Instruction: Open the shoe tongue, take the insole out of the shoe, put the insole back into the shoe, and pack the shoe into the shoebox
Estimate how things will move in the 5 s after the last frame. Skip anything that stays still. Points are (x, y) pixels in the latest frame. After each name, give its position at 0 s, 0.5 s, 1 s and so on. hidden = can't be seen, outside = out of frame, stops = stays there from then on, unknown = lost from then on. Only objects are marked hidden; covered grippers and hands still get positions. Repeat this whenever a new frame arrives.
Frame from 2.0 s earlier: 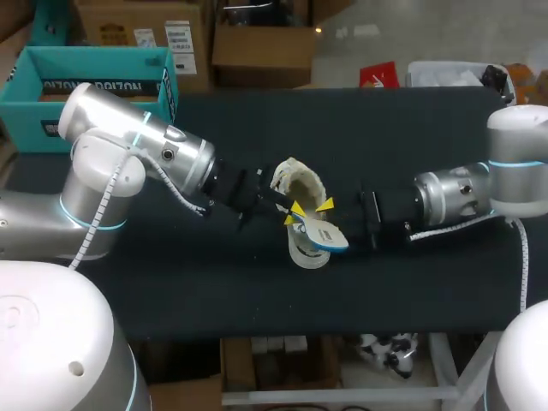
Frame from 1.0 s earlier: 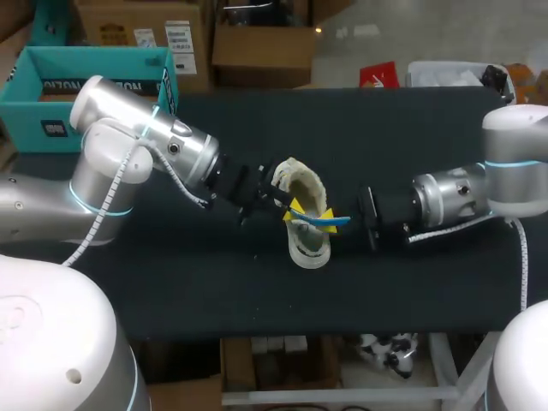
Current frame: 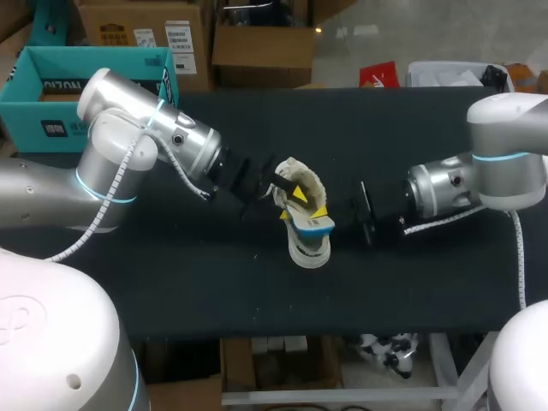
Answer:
robot's left gripper: (297, 205) (294, 215) (296, 216) (296, 216) (295, 212) (293, 209) (300, 219) (303, 218) (302, 217) (299, 214) (297, 213)

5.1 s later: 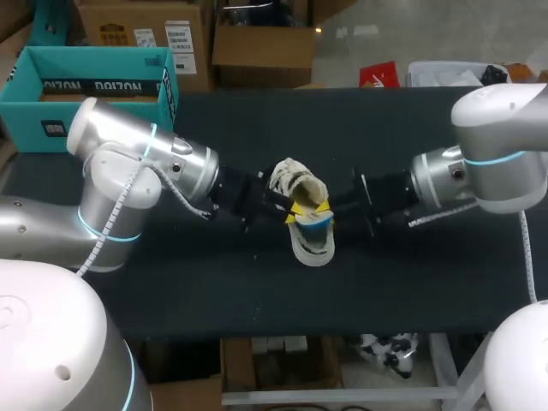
robot's left gripper: (298, 213) (300, 218) (301, 220) (301, 219) (298, 214) (301, 217) (302, 218) (302, 220) (299, 216) (283, 199) (257, 176)
robot's right gripper: (322, 216) (323, 218) (324, 223) (329, 226) (325, 219) (325, 219) (324, 225) (324, 227) (321, 225) (322, 231) (326, 234)

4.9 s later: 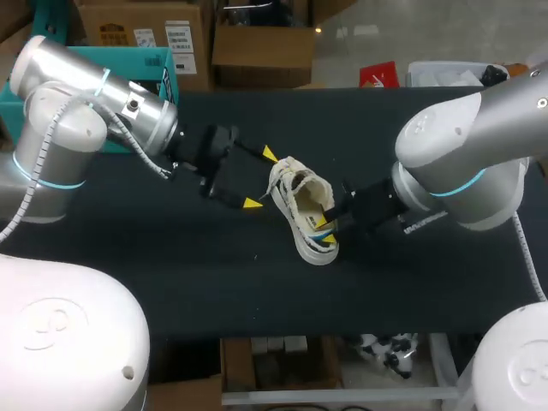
robot's left gripper: (262, 179) (248, 177) (246, 176) (243, 167) (245, 169) (244, 166) (244, 169) (244, 179) (244, 180) (249, 185) (261, 196)
robot's right gripper: (326, 234) (328, 233) (321, 226) (315, 236) (316, 236) (318, 234) (320, 229) (345, 220) (359, 206) (368, 193) (378, 190)

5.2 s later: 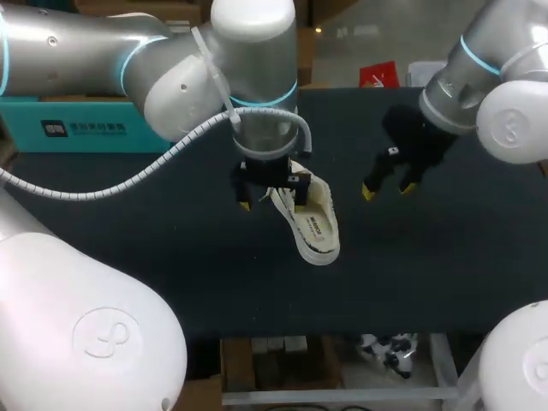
white and black sneaker: (305, 211) (305, 211) (305, 211) (301, 211) (281, 184) (262, 157) (224, 114) (136, 47) (100, 40) (91, 57) (92, 79)
beige insole with blue underside: (307, 216) (307, 216) (307, 216) (303, 216) (281, 190) (259, 164) (220, 120) (132, 53) (97, 47) (88, 63) (90, 85)
robot's left gripper: (272, 202) (281, 206) (282, 204) (280, 199) (280, 179) (259, 147) (216, 85) (126, 17) (86, 12) (81, 28) (83, 52)
robot's right gripper: (388, 189) (404, 183) (418, 186) (418, 188) (419, 186) (420, 178) stops

